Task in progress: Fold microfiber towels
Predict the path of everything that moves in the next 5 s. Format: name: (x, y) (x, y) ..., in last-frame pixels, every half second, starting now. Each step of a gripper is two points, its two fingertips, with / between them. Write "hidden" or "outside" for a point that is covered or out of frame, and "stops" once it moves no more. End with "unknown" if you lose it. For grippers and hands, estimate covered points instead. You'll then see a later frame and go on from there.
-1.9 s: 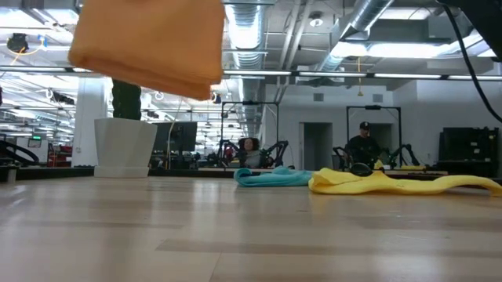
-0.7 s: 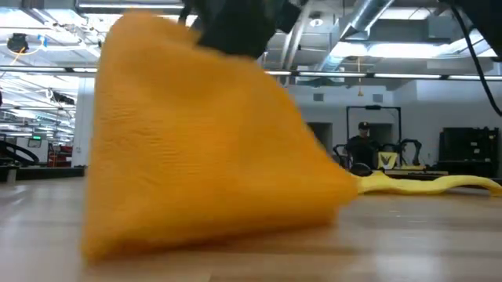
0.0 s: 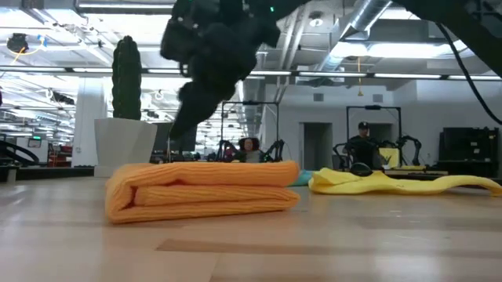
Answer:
orange microfiber towel: (202, 191) (202, 191) (202, 191) (203, 191) (199, 183) (177, 156) (132, 34) hidden hidden hidden hidden
robot's left gripper: outside (155, 18)/outside (187, 137)/(193, 125) (190, 197)/(195, 196) (179, 211)/(180, 212) (182, 137)/(182, 136) outside outside outside outside outside
robot's right gripper: (180, 124)/(173, 135) outside/(322, 15) outside outside outside outside outside outside stops

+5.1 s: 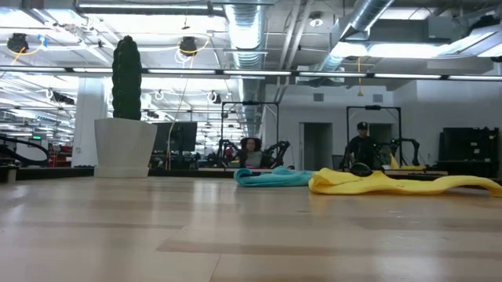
robot's left gripper: outside outside outside outside outside (151, 24)/outside (213, 77)/(224, 65) (248, 137)/(260, 132) (260, 164)/(273, 162) (245, 177)/(260, 175) (239, 166)/(253, 167)
robot's right gripper: outside outside outside outside outside outside/(386, 7) (364, 5)/(379, 20) (359, 8)/(376, 22) (364, 7)/(378, 21) outside/(383, 15) outside/(385, 11)

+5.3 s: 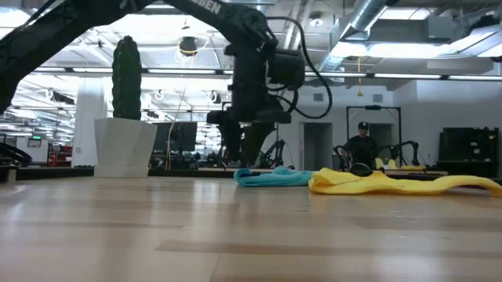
robot's left gripper: (234, 161)/(249, 164) (232, 165)/(250, 169) (234, 172)/(253, 176) (228, 163)/(244, 167) (236, 166)/(251, 169) (232, 167)/(248, 170) (234, 167)/(248, 170) (226, 177)/(233, 178) (223, 165)/(223, 165) (236, 154)/(239, 154) (211, 166)/(233, 171)
robot's right gripper: outside/(388, 6) outside/(391, 6) outside/(391, 6) outside/(394, 8) outside/(395, 9) outside/(395, 9) outside/(396, 9) outside/(398, 7) outside/(392, 2) outside/(368, 10) outside/(369, 11)

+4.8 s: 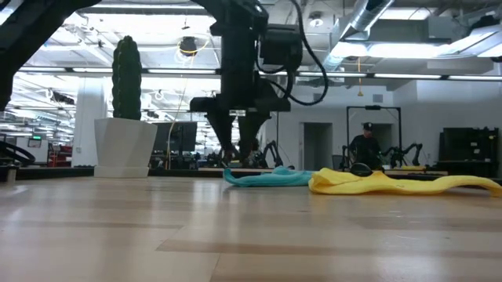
teal microfiber towel: (272, 179) (272, 179) (272, 179) (272, 179) (265, 178) (243, 175) (237, 175) (226, 169) (198, 144) (175, 137) (174, 138)
robot's left gripper: (227, 153)/(244, 156) (215, 173)/(238, 177) (218, 176)/(233, 179) (221, 185)/(232, 186) (216, 182)/(216, 182) (183, 168)/(183, 168) (181, 164)/(181, 164) (163, 179)/(163, 179) (132, 64)/(132, 64) (150, 27)/(150, 27) (129, 36)/(129, 36)
robot's right gripper: outside/(368, 10) (371, 2)/(372, 12) (372, 2)/(372, 12) (374, 5)/(373, 14) (341, 5)/(343, 12) (285, 49)/(283, 53) (251, 131)/(247, 132) (258, 149)/(255, 152) (253, 96)/(250, 106) (211, 118)/(212, 128) (267, 178)/(263, 188)

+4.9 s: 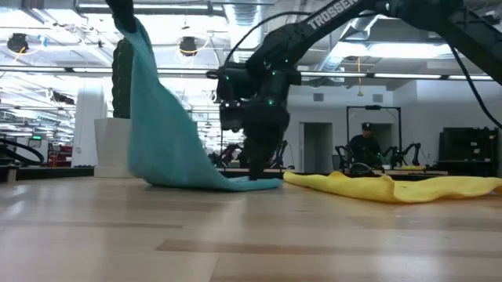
teal microfiber towel: (173, 138) (180, 138) (170, 137) (163, 136) (163, 136) (163, 136) (163, 136) (163, 135) (169, 132) (207, 102) (224, 101)
robot's left gripper: (133, 33)/(133, 33) (145, 35)/(145, 35) (134, 37)/(134, 37) (132, 35)/(132, 35) (132, 35)/(132, 35) (132, 35)/(132, 35) (132, 35)/(132, 35) (126, 35)/(126, 35) (121, 35)/(121, 35) (158, 15)/(158, 15) (189, 12)/(189, 12)
robot's right gripper: (256, 184)/(253, 190) (244, 94)/(233, 114) (185, 116)/(182, 123) (165, 146)/(166, 151) (170, 160)/(171, 164) (175, 175)/(176, 178) (170, 173)/(170, 174) (169, 153)/(169, 154) (201, 121)/(201, 122) (244, 36)/(244, 36) (273, 10)/(273, 10)

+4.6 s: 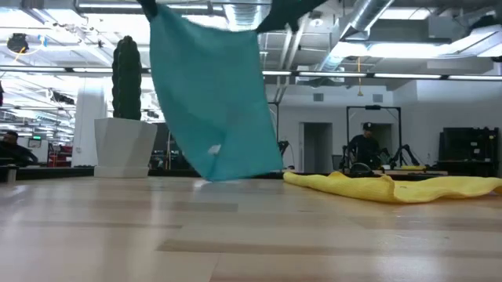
teal microfiber towel: (214, 96) (226, 103) (234, 106) (227, 101) (213, 114) (211, 129) (210, 143) (207, 156) (199, 162) (199, 170) (204, 180)
robot's left gripper: (155, 15)/(155, 15) (195, 12)/(195, 12) (177, 39)/(177, 39) (180, 33)/(180, 33) (149, 45)/(149, 45) (132, 104)/(132, 104) (141, 120)/(141, 120) (150, 117)/(150, 117) (144, 130)/(144, 130) (151, 132)/(152, 133) (168, 126)/(173, 126)
robot's right gripper: (254, 31)/(254, 31) (276, 7)/(276, 7) (274, 30)/(274, 30) (286, 25)/(287, 25) (293, 49)/(293, 49) (289, 108)/(289, 108) (284, 143)/(285, 143) (287, 138)/(287, 138) (284, 153)/(284, 153) (280, 159)/(282, 160) (262, 124)/(267, 130)

